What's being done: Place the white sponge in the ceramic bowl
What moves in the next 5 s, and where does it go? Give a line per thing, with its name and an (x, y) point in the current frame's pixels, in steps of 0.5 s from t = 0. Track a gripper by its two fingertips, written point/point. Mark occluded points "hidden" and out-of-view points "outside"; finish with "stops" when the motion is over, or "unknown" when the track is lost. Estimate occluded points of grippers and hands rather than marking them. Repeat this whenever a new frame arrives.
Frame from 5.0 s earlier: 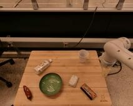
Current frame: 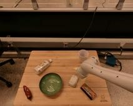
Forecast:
robot's right gripper: (80, 85)/(73, 73) (80, 85)/(72, 73) (79, 85)/(72, 73) (78, 85)/(70, 73) (77, 85)/(68, 74) (77, 85)/(68, 75) (77, 84)/(70, 78) (74, 81)/(73, 80) (74, 80)/(74, 80) (75, 80)/(73, 78) (78, 82)/(70, 75)

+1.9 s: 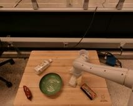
white sponge: (74, 81) (74, 81) (74, 81) (74, 81) (74, 81) (74, 81) (74, 81) (71, 79) (71, 78) (71, 78) (69, 79)
robot's right gripper: (77, 85)/(68, 74) (77, 85)/(68, 75) (77, 84)/(70, 77) (74, 82)/(73, 80) (74, 81)/(73, 80) (75, 80)/(74, 79) (77, 82)/(71, 76) (76, 80)/(70, 76) (73, 78)/(71, 77) (74, 79)/(69, 75) (70, 77)/(69, 77)

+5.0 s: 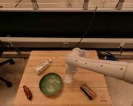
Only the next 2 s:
white sponge: (69, 79) (58, 81) (50, 85) stops
robot's right gripper: (70, 77)/(69, 77) (58, 79)/(57, 78) (50, 82)/(49, 82) (53, 82)/(47, 81) (56, 83)/(41, 81)

